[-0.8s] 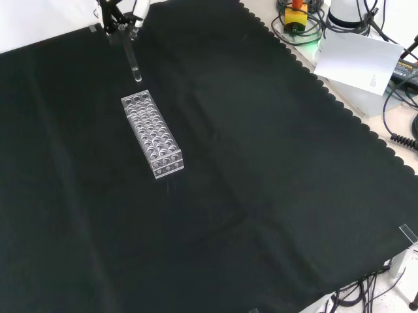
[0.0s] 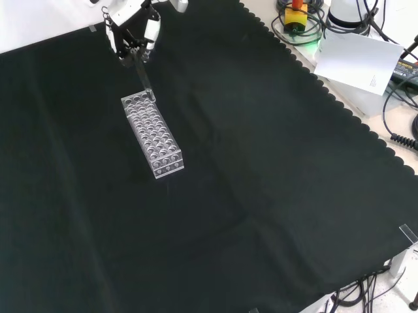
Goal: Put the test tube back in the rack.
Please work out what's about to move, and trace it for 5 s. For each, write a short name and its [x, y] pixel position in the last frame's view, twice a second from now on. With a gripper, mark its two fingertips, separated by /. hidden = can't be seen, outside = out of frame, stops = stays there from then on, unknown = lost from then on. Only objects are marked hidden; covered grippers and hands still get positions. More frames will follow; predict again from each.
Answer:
clear glass test tube: [144, 77] [146, 82] [150, 87] [151, 89] [153, 91] [152, 93] [149, 94] [146, 95] [150, 97] [152, 98] [153, 101]
black and white robot gripper: [128, 63]/[144, 58] [131, 67]/[148, 64] [136, 73]/[153, 70] [138, 76]/[155, 73] [141, 78]/[158, 76] [140, 82]/[156, 79] [138, 84]/[155, 81] [134, 85]/[151, 82] [137, 87]/[154, 84] [139, 88]/[156, 85] [141, 91]/[158, 87]

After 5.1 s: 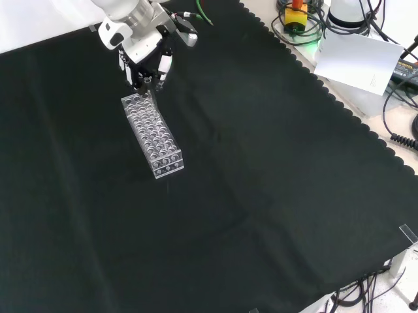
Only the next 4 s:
clear glass test tube: [153, 101] [155, 105] [156, 108] [158, 109] [159, 110] [160, 113] [161, 115] [159, 117] [157, 118]
black and white robot gripper: [142, 91]/[159, 88] [145, 97]/[161, 93] [148, 101]/[165, 97] [151, 104]/[167, 100] [153, 106]/[168, 102] [154, 109]/[170, 106] [156, 114]/[171, 111] [139, 117]/[171, 112] [126, 110]/[168, 104]

